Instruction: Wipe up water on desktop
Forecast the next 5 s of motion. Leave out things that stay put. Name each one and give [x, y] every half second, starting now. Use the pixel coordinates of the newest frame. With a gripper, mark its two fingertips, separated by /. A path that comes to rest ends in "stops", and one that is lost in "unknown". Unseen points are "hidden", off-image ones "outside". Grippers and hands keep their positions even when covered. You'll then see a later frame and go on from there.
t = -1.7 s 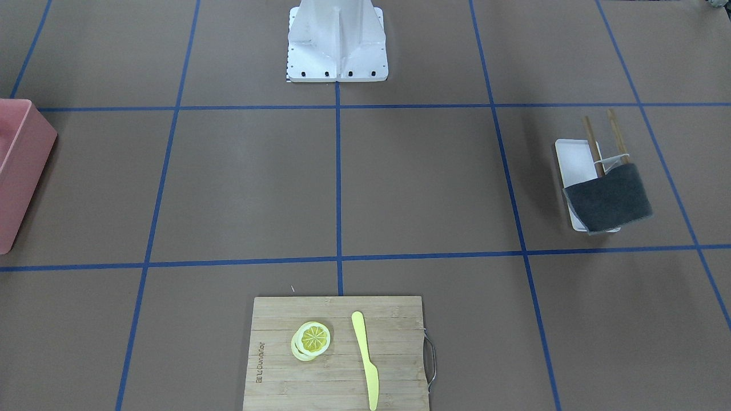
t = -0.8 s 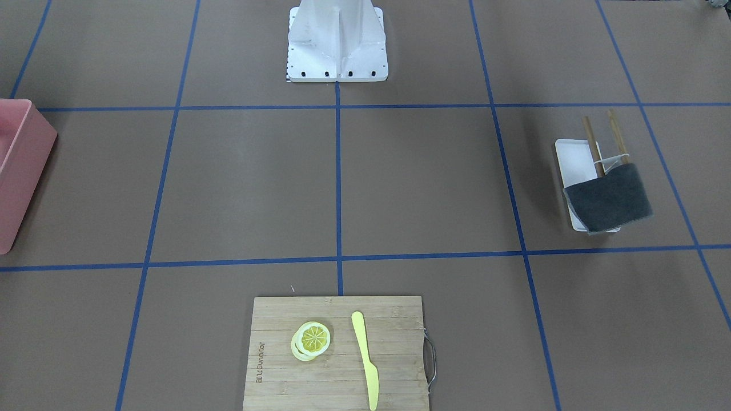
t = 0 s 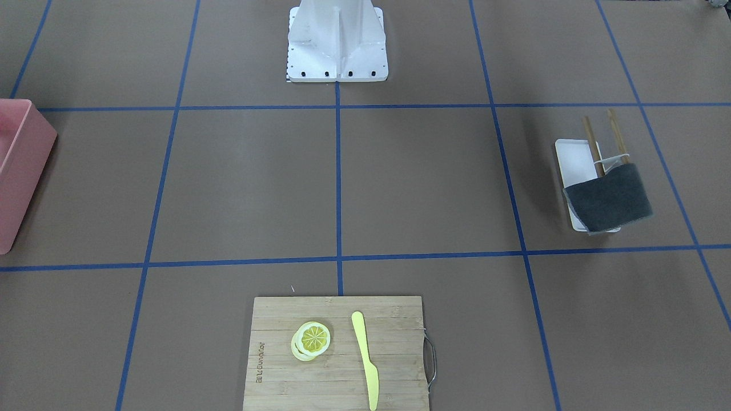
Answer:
robot's left gripper: outside outside outside outside outside outside outside outside [729, 175]/[695, 178] [675, 186]/[642, 190] [654, 183]/[625, 185]

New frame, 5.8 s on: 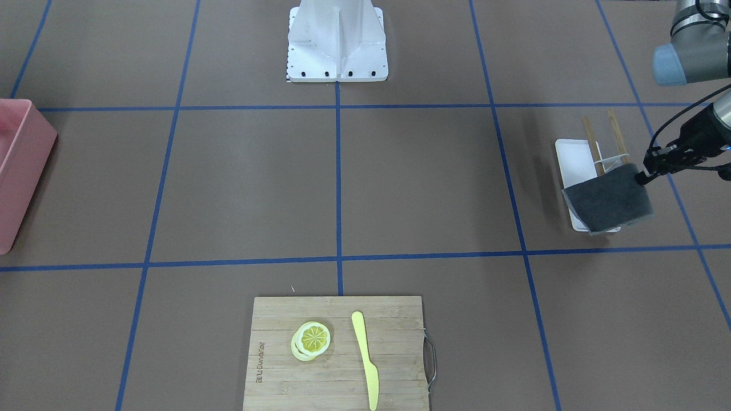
dark grey cloth: [608, 199] [608, 200] [608, 200] [608, 200] [608, 200] [608, 200] [611, 198] [615, 195] [635, 191] [645, 190] [600, 197]
robot's left gripper: [635, 182]/[634, 182] [638, 181]/[631, 181] [654, 179]/[624, 179] [650, 179]/[623, 179] [641, 180]/[616, 180] [628, 178]/[620, 179] [628, 173]/[623, 173] [630, 174]/[628, 174] [655, 172]/[653, 172] [661, 169]/[660, 169] [610, 174]/[608, 175]

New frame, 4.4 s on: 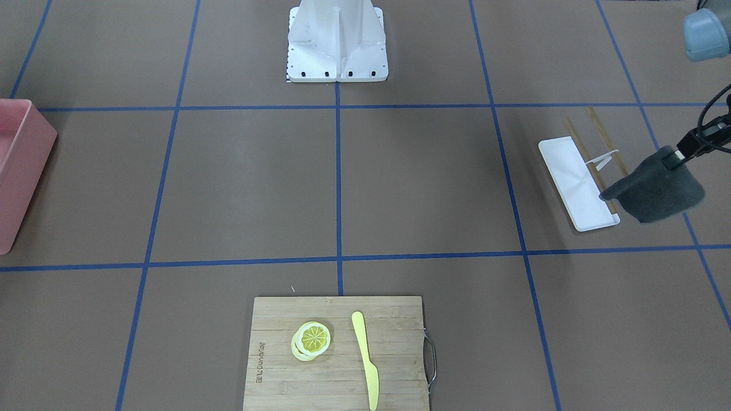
dark grey cloth: [657, 188] [612, 195] [567, 202] [493, 196] [410, 187] [338, 177] [313, 168] [293, 161] stops
robot's left gripper: [662, 167]/[661, 167] [630, 173]/[628, 174] [542, 180]/[541, 181] [463, 172]/[462, 173] [392, 165]/[391, 166] [335, 149]/[333, 149] [302, 139]/[300, 139] [294, 137]/[292, 137] stops
robot's right gripper: outside outside outside [99, 145]/[50, 179] [199, 133]/[161, 172] [266, 126]/[236, 164] [281, 121]/[254, 158] [281, 119]/[254, 157] [278, 119]/[252, 157] [279, 119]/[256, 156] [281, 123]/[262, 153]

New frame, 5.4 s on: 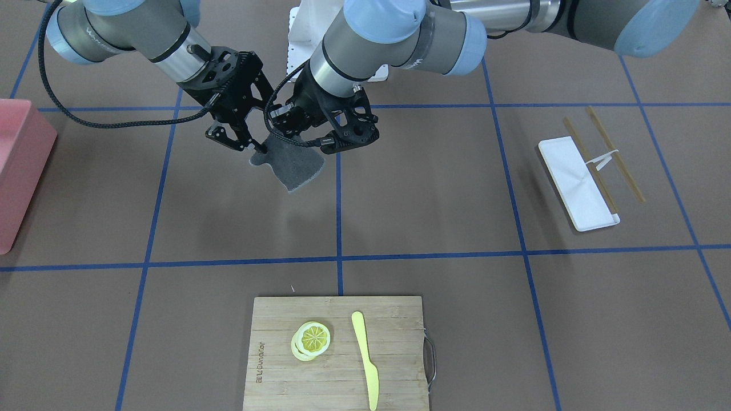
dark grey cloth: [289, 160] [289, 161] [290, 162] [278, 161] [260, 159] [222, 168] [184, 177] [146, 186] [184, 179] [225, 171] [230, 167]
robot's left gripper: [291, 135]/[289, 136] [291, 137]/[289, 138] [290, 137]/[288, 138] [291, 137]/[277, 139] [332, 152]/[288, 161] [411, 163]/[368, 170] [539, 154]/[493, 159] [649, 143]/[602, 149] [679, 141]/[632, 149] [720, 141]/[672, 148] outside/[683, 147]
robot's right gripper: [282, 126]/[268, 148] [282, 129]/[272, 145] [277, 137]/[276, 139] [277, 136]/[276, 137] [233, 127]/[232, 129] [141, 137]/[139, 138] [94, 151]/[93, 152] [137, 154]/[136, 154] [189, 160]/[188, 161] [252, 143]/[251, 144] [251, 152]/[250, 152]

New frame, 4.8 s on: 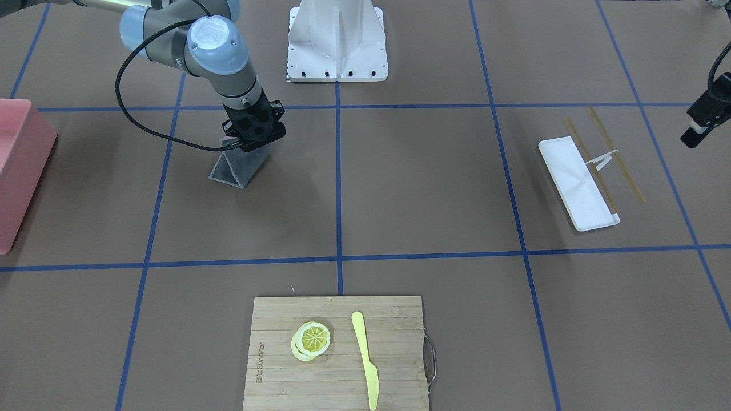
dark grey cloth: [239, 163] [218, 172] [197, 182] [176, 191] [180, 178] [187, 162] [194, 146] [207, 158] [188, 184] [153, 214] [122, 240]
robot's right gripper: [264, 137]/[263, 137] [217, 184]/[216, 184] [163, 217]/[162, 217] [173, 205]/[172, 205] [198, 149]/[197, 150] [210, 104]/[209, 105] [225, 121]/[224, 122] [216, 170]/[215, 171] [194, 214]/[193, 214] [172, 243]/[170, 243] [94, 205]/[92, 205]

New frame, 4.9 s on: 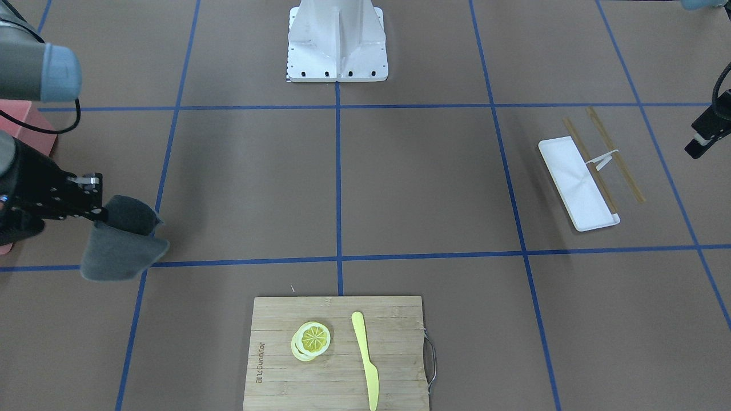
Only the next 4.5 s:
dark grey cloth: [122, 240] hidden hidden hidden hidden [2, 153] stops
robot's left gripper: outside/[686, 157] outside/[685, 156] outside/[685, 153] outside/[684, 152] outside/[685, 153] outside/[704, 164] outside outside outside outside
robot's right gripper: [106, 215]/[105, 216] outside outside outside outside outside outside outside outside outside

